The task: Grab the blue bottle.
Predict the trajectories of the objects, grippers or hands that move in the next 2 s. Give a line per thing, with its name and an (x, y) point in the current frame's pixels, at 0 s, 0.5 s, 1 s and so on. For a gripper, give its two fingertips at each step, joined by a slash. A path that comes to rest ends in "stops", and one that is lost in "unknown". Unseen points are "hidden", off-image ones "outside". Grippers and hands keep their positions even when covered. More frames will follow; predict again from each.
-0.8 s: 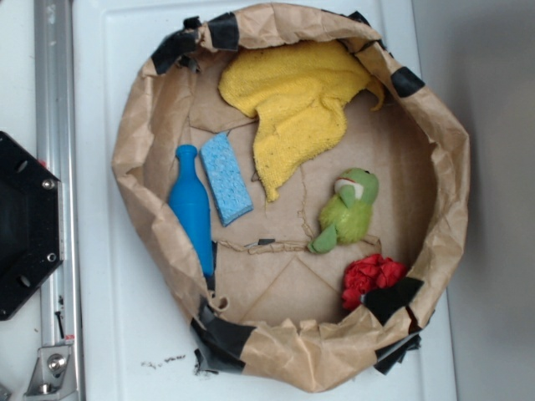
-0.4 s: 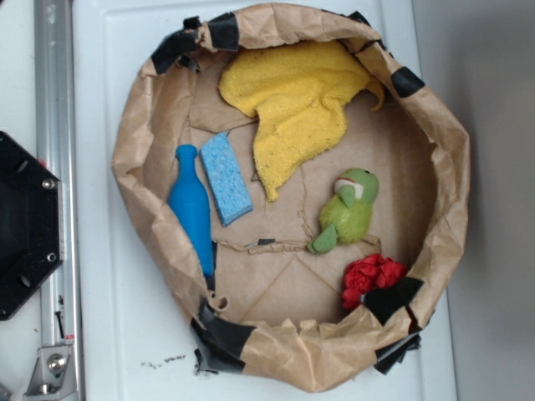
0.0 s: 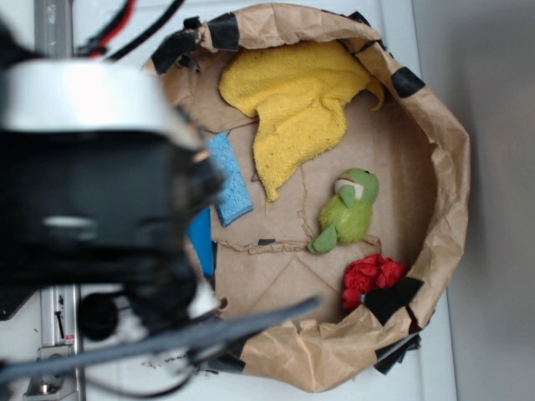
blue plastic bottle: (191, 207) (191, 207) (191, 207) (179, 201) (201, 200)
light blue sponge: (227, 178) (227, 178) hidden (227, 178) (247, 195)
black robot gripper: (188, 138)/(196, 234) (237, 138)/(245, 220) (213, 152)/(238, 220) (173, 194)/(208, 237) (189, 192)/(219, 230)

